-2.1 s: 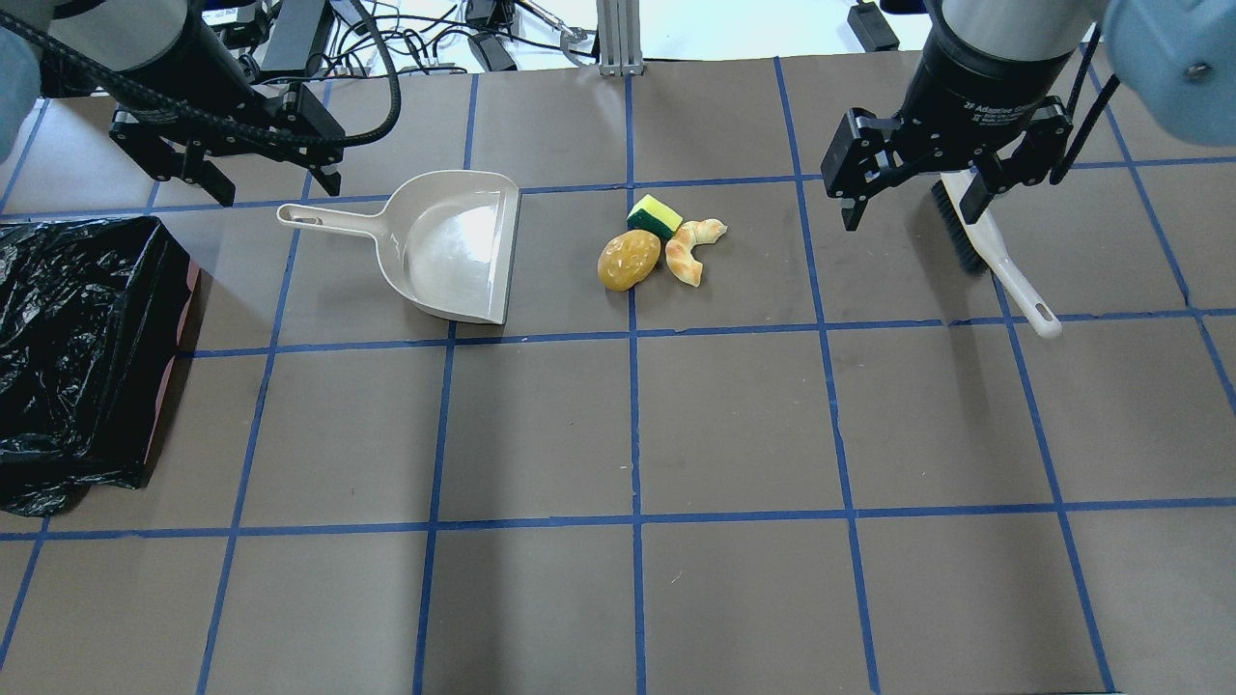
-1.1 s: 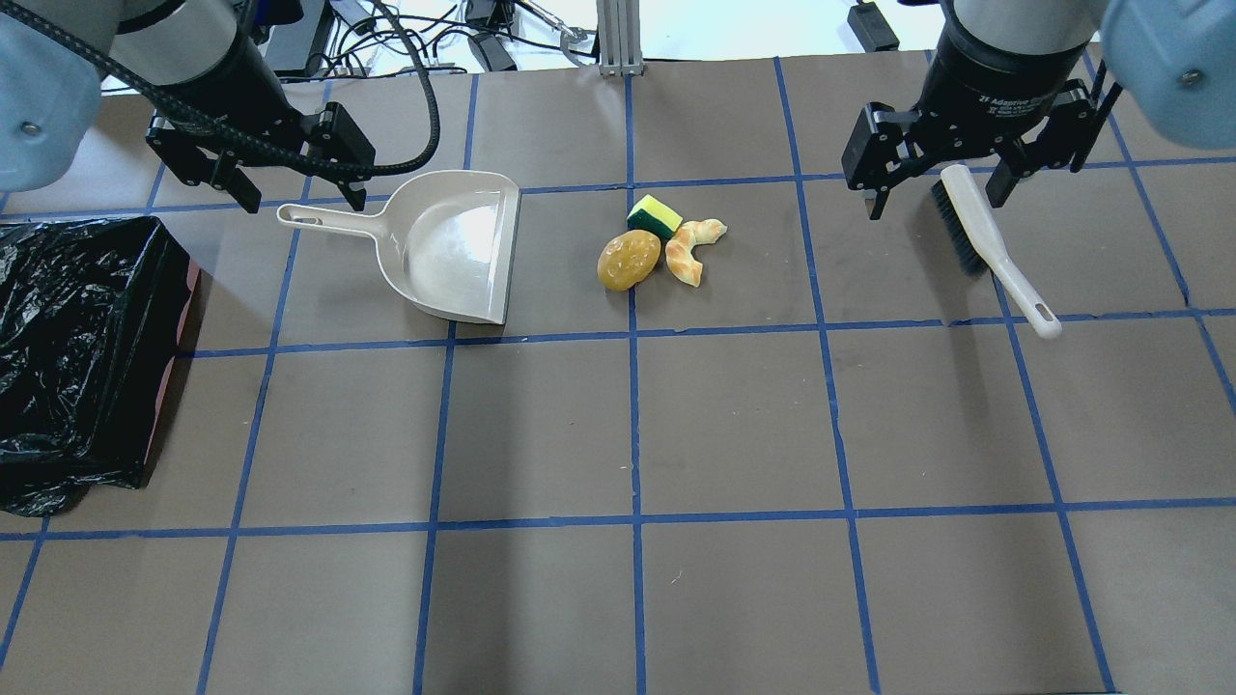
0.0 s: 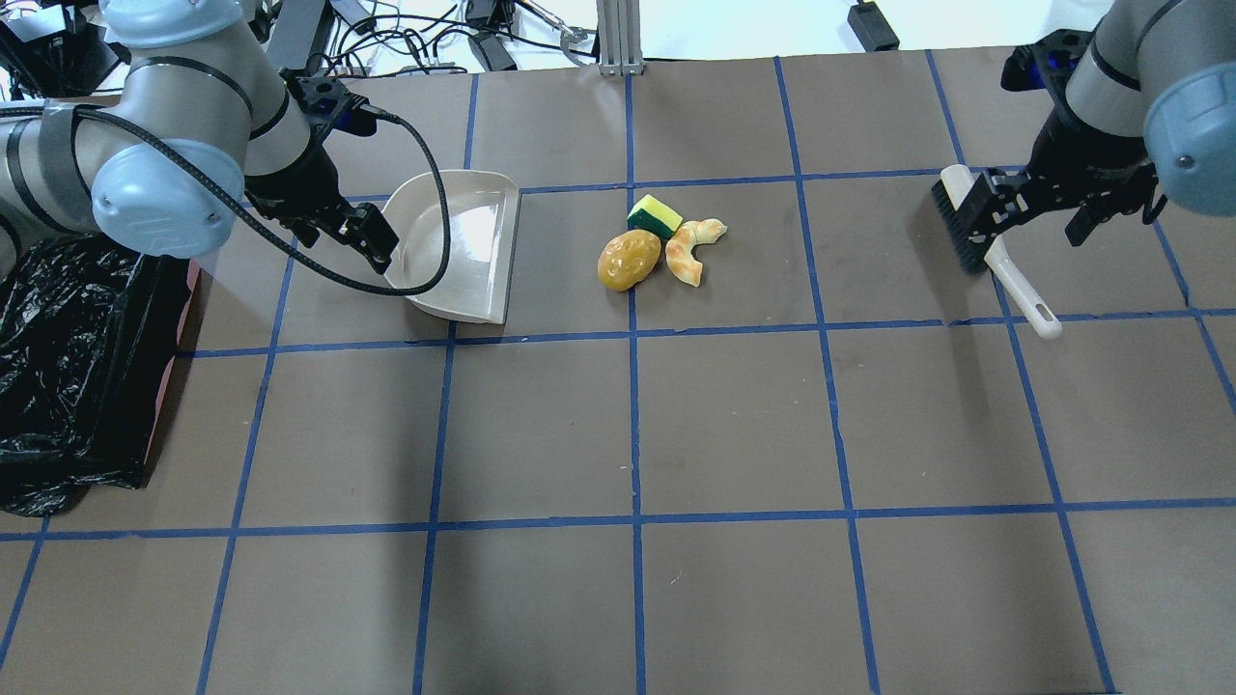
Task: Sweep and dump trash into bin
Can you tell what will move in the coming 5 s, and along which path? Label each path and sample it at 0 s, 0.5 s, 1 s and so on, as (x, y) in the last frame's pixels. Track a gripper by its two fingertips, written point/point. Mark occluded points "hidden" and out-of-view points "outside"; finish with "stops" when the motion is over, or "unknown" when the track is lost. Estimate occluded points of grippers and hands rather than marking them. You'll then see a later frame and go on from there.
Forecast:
white hand brush with black bristles: (989, 243) (989, 243) (989, 243) (986, 244) (983, 245) (982, 239) (938, 219) (877, 221) (811, 248) (781, 265) (751, 282)
robot's left gripper: (319, 247)/(386, 270) (300, 208)/(331, 258) (319, 208)/(315, 264) (330, 202)/(317, 257) (322, 205)/(313, 259) (324, 207)/(316, 257) (326, 218)/(323, 238) (329, 212)/(325, 232) (323, 213)/(319, 233) (330, 215)/(325, 235) (337, 215)/(331, 235)
robot's right gripper: (976, 250)/(1066, 239) (1014, 270)/(1088, 255) (996, 289)/(1057, 269) (990, 305)/(1043, 287) (1004, 302)/(1028, 293) (1004, 294)/(1023, 289) (956, 275)/(976, 269) (876, 274)/(897, 271) (810, 307)/(831, 305) (775, 331)/(796, 329) (750, 341)/(771, 339)

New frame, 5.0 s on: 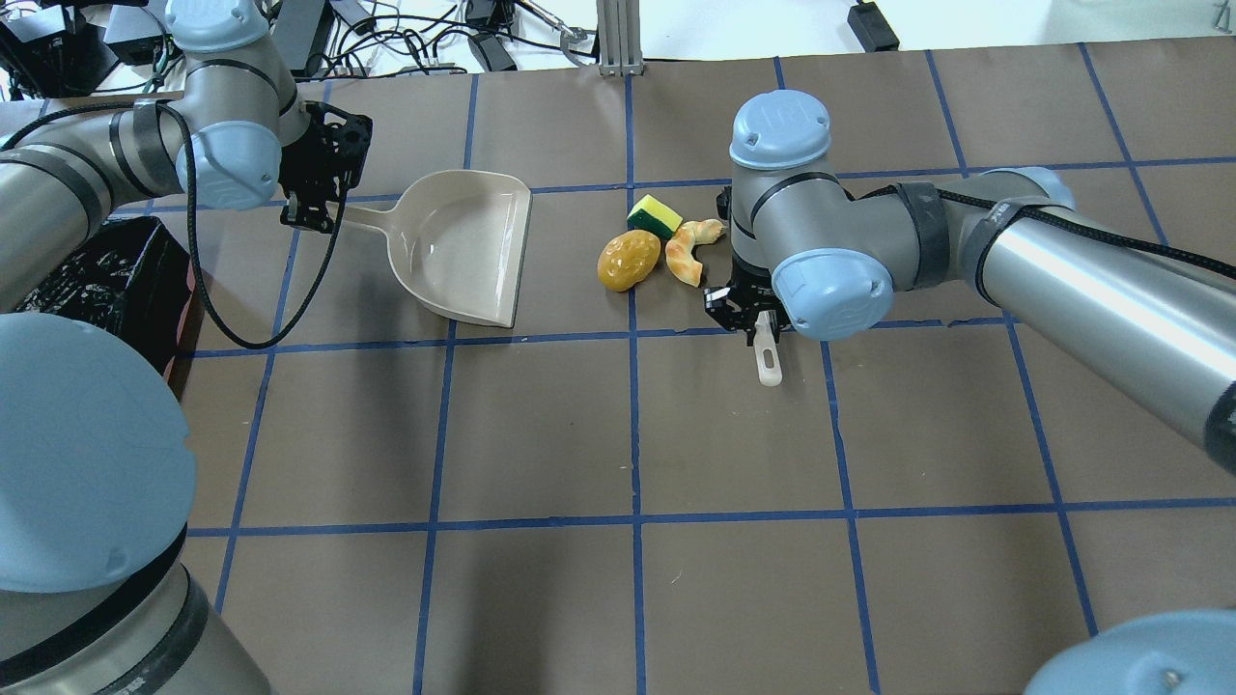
white hand brush with black bristles: (753, 282) (722, 285) (687, 289) (660, 295) (632, 294) (609, 300) (586, 305) (561, 302) (540, 308) (504, 320) (522, 300)
yellow and green sponge: (655, 216) (648, 220) (619, 222) (603, 222) (590, 220) hidden hidden hidden (572, 207) stops
yellow-brown potato: (628, 259) (626, 259) (605, 267) (590, 270) (567, 274) (546, 279) (527, 284) (508, 287) (491, 288) (459, 288) (446, 287)
curved croissant piece: (691, 247) (683, 251) (654, 254) hidden hidden hidden hidden hidden hidden hidden hidden
robot's right gripper: (752, 341)/(772, 339) (714, 344)/(735, 344) (677, 346)/(698, 346) (653, 355)/(673, 355) (619, 351)/(640, 353) (592, 354)/(612, 356) (569, 364)/(589, 368) (537, 353)/(557, 358) (514, 358)/(533, 363) (469, 365)/(488, 372) (467, 366)/(487, 371)

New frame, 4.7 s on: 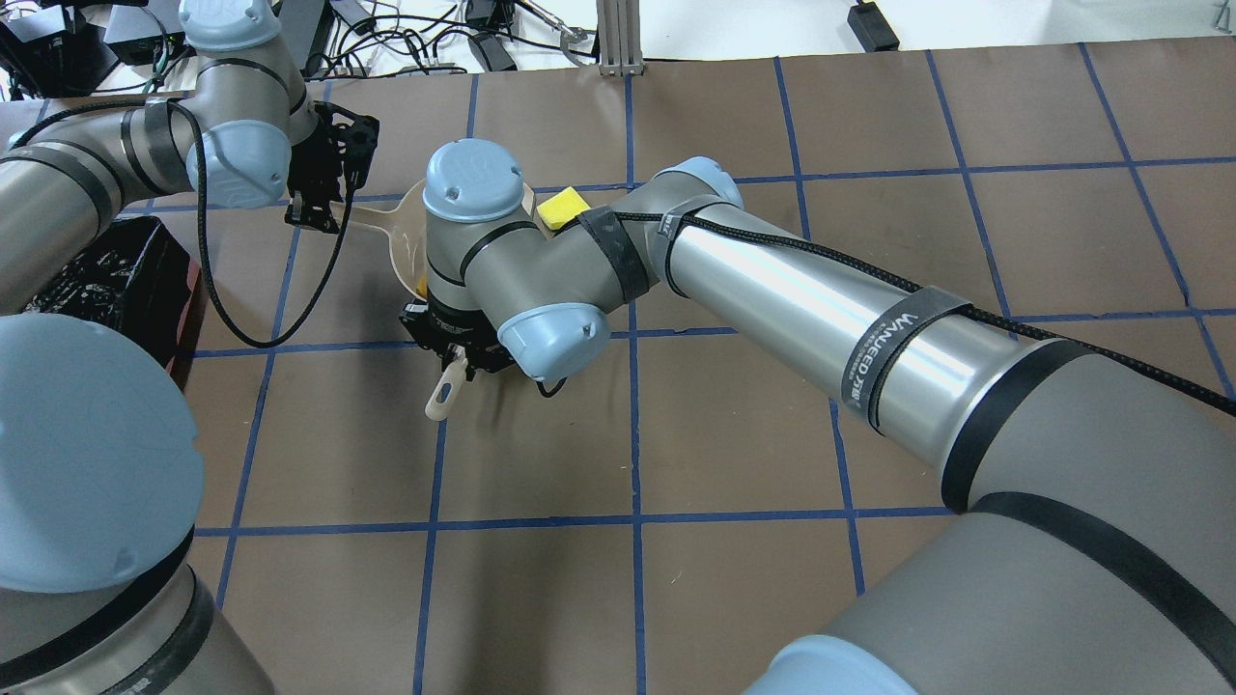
white hand brush with black bristles: (487, 324) (544, 284) (602, 244) (625, 225) (614, 231) (582, 254) (548, 276) (514, 299) (523, 288) (568, 249) (683, 192)
yellow and green sponge: (562, 208) (563, 209) (564, 210) (563, 210) (561, 211) (550, 212) hidden hidden hidden (491, 203) (495, 189)
robot's right gripper: (452, 368)/(471, 376) (496, 355)/(517, 358) (596, 300)/(616, 297) (635, 275)/(654, 272) (613, 291)/(632, 289) (577, 313)/(596, 313) (530, 343)/(549, 345) (494, 357)/(514, 360) (471, 367)/(491, 370) (518, 326)/(539, 328) (667, 265)/(689, 266)

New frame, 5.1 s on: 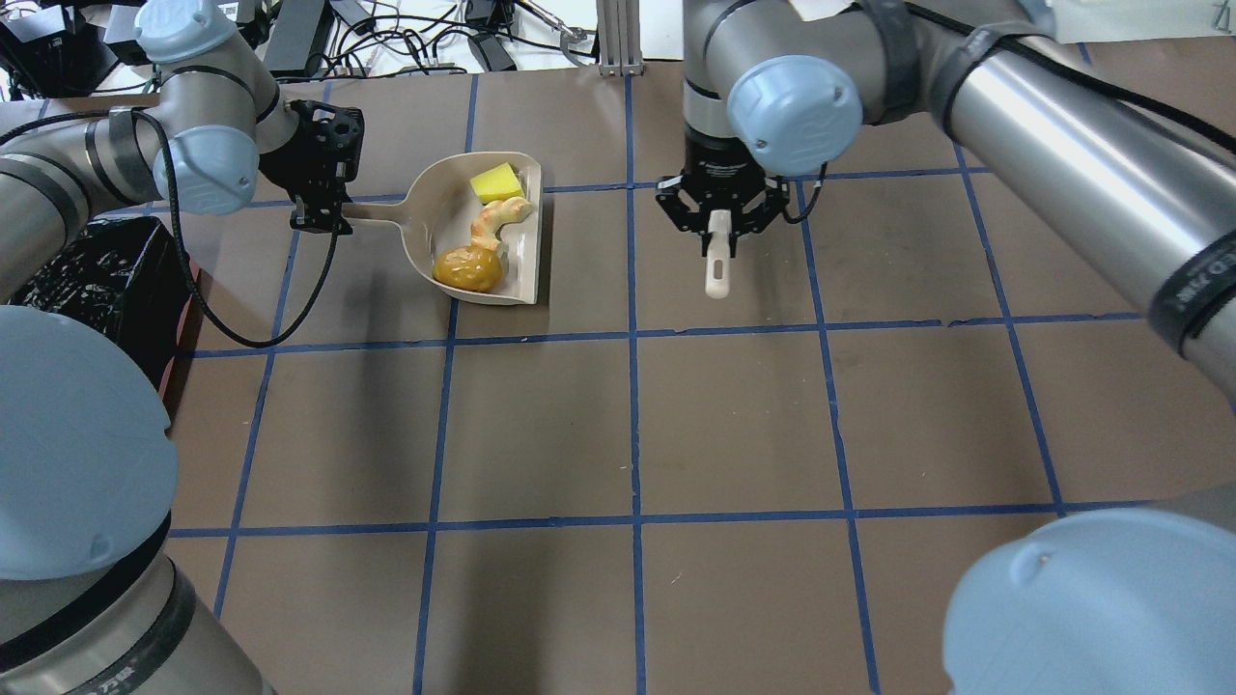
beige dustpan: (460, 226) (425, 201) (344, 186) (181, 229) (45, 274) (2, 300) (0, 283) (0, 269) (0, 261) (0, 266) (67, 240)
white hand brush with black bristles: (718, 178) (872, 172) (986, 187) (999, 211) (1003, 229) (999, 233) stops
yellow and green sponge: (496, 183) (456, 157) (371, 142) (211, 180) (73, 219) hidden hidden hidden (17, 365) stops
yellow-brown potato: (465, 268) (430, 245) (339, 227) (162, 277) (58, 307) hidden hidden (0, 407) (23, 426) stops
curved croissant piece: (496, 220) (460, 195) (377, 181) (212, 225) (69, 270) hidden hidden (0, 301) (78, 349) stops
robot's left gripper: (351, 216)/(348, 236) (334, 207)/(333, 228) (227, 205)/(224, 226) (62, 242)/(56, 265) outside outside outside outside outside outside outside
robot's right gripper: (705, 253)/(728, 254) (873, 224)/(896, 225) (986, 248)/(1008, 248) (1016, 282)/(1037, 281) (1009, 286)/(1029, 286) (1003, 287)/(1024, 287) (1001, 286)/(1023, 286) (991, 271)/(1049, 269) (957, 230)/(1036, 219) (896, 225)/(989, 204) (890, 221)/(999, 199)

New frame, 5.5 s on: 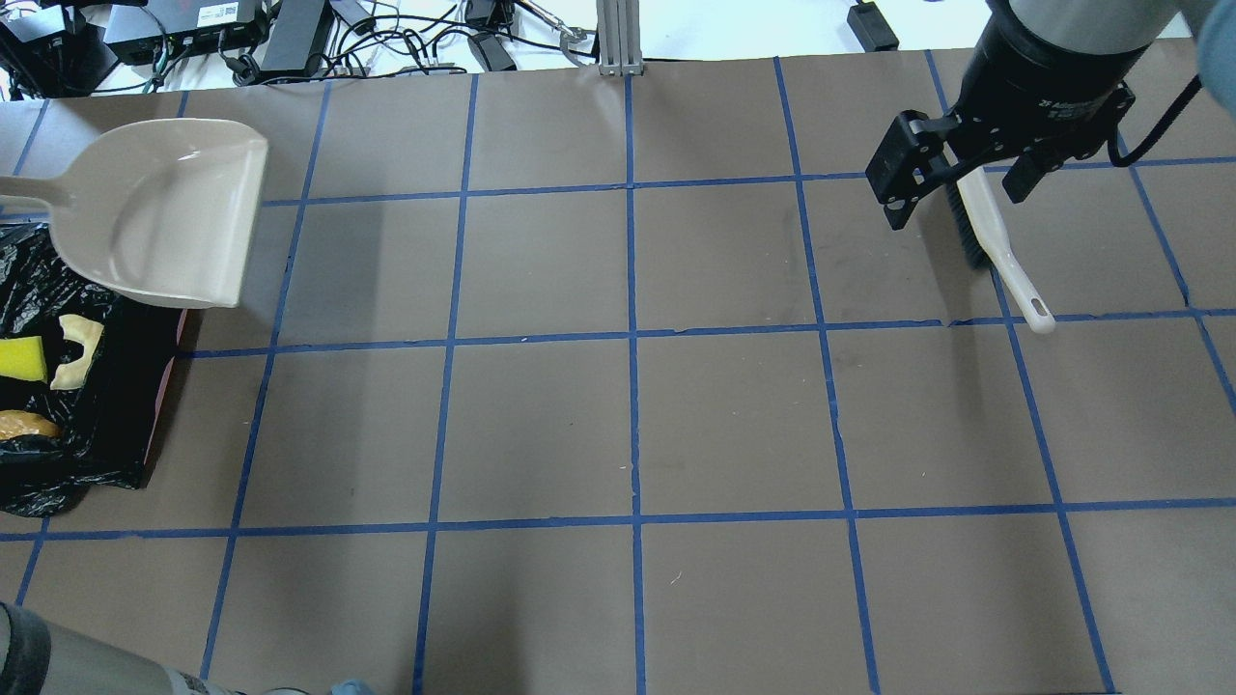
beige dustpan: (147, 208) (276, 214) (376, 222) (410, 231) (423, 234) (435, 237) stops
robot's left gripper: outside (167, 189)/(162, 211) (260, 204)/(254, 224) (315, 211)/(310, 230) (334, 213)/(328, 232) (331, 215)/(326, 234) (332, 218)/(327, 237) (329, 205)/(321, 243) (305, 172)/(304, 226) (255, 134)/(288, 188) (314, 171)/(393, 194)
robot's right gripper: (895, 220)/(1004, 197) (874, 203)/(975, 181) (872, 204)/(968, 182) (872, 207)/(967, 185) (871, 209)/(965, 187) (869, 201)/(963, 179) (868, 215)/(962, 193) (840, 221)/(934, 197) stops

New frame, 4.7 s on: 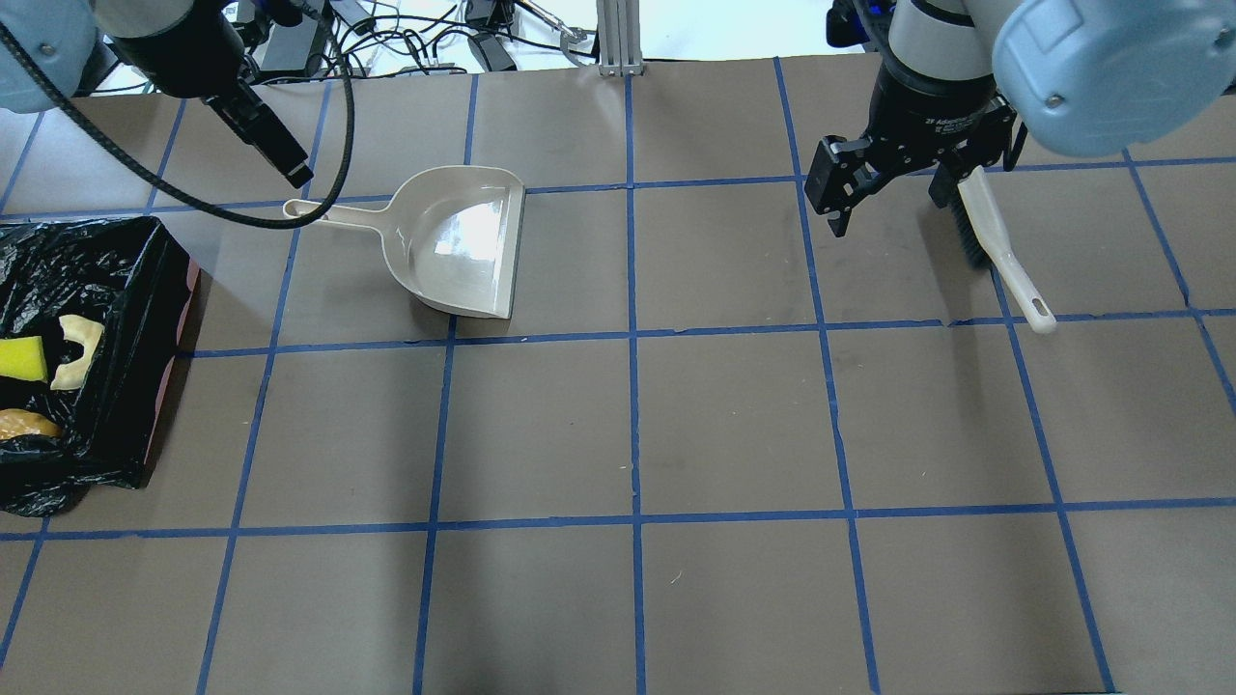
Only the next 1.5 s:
robot's left gripper: (257, 137)/(309, 184) (333, 191)/(422, 198) (289, 245)/(390, 237) (255, 256)/(355, 242)

